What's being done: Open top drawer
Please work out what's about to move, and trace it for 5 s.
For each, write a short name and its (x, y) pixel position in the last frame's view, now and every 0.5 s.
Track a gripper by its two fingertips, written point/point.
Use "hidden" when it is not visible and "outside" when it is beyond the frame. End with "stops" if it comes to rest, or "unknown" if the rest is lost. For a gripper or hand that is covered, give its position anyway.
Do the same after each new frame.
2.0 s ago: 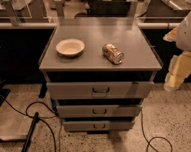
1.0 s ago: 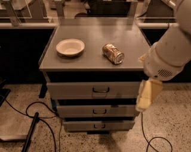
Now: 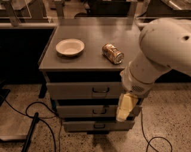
grey top drawer: (100, 88) (100, 88) (100, 88) (100, 88) (100, 88) (100, 88) (100, 88) (100, 89) (100, 91) (100, 92) (100, 93)
yellow-fingered robot gripper: (120, 120)/(121, 74) (108, 119)/(113, 78) (105, 119)/(111, 78) (105, 118)/(111, 81) (105, 114)/(111, 80) (104, 113)/(110, 80) (104, 111)/(110, 80) (104, 110)/(109, 80) (106, 115)/(110, 83) (110, 119)/(117, 85) (111, 121)/(119, 85)

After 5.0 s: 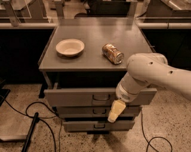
grey top drawer: (100, 93) (100, 93) (100, 94) (100, 96) (101, 98) (101, 99) (101, 99) (101, 99) (101, 99) (101, 100) (101, 102)
yellow-fingered robot gripper: (111, 121)/(119, 85) (108, 118)/(115, 84) (109, 121)/(116, 87) (112, 127)/(119, 91) (115, 133)/(121, 96) (120, 143)/(128, 101) (117, 138)/(126, 99) (115, 131)/(123, 92) (111, 128)/(118, 92) (110, 131)/(116, 97) (111, 134)/(116, 101)

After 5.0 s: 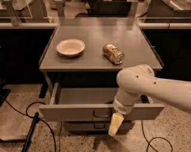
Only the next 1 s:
grey top drawer: (101, 102) (101, 106) (102, 112)
yellow-fingered robot gripper: (111, 134)/(116, 101) (120, 144)/(127, 107) (127, 151)/(136, 117)

